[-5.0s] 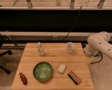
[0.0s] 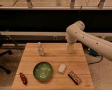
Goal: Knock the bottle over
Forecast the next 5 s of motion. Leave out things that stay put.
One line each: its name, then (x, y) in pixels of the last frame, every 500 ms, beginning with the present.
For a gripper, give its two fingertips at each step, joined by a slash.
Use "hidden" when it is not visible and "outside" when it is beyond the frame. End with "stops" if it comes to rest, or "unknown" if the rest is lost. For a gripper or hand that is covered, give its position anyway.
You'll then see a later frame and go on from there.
robot's right gripper: (70, 51)/(66, 40) (70, 49)/(66, 40) (71, 48)/(66, 38) (70, 46)/(66, 37) (69, 45)/(65, 36) (68, 43)/(63, 35) (66, 42)/(61, 34) (61, 39)/(59, 36) (58, 38)/(56, 36) (56, 38)/(54, 36) (55, 38)/(53, 35)

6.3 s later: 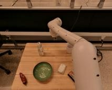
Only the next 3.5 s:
robot's right gripper: (53, 38)/(51, 36) (51, 41)/(49, 39) (51, 43)/(49, 42) (50, 45)/(48, 43) (48, 46)/(45, 45) (46, 47)/(43, 46) (42, 47)/(39, 46) (38, 48)/(35, 48)

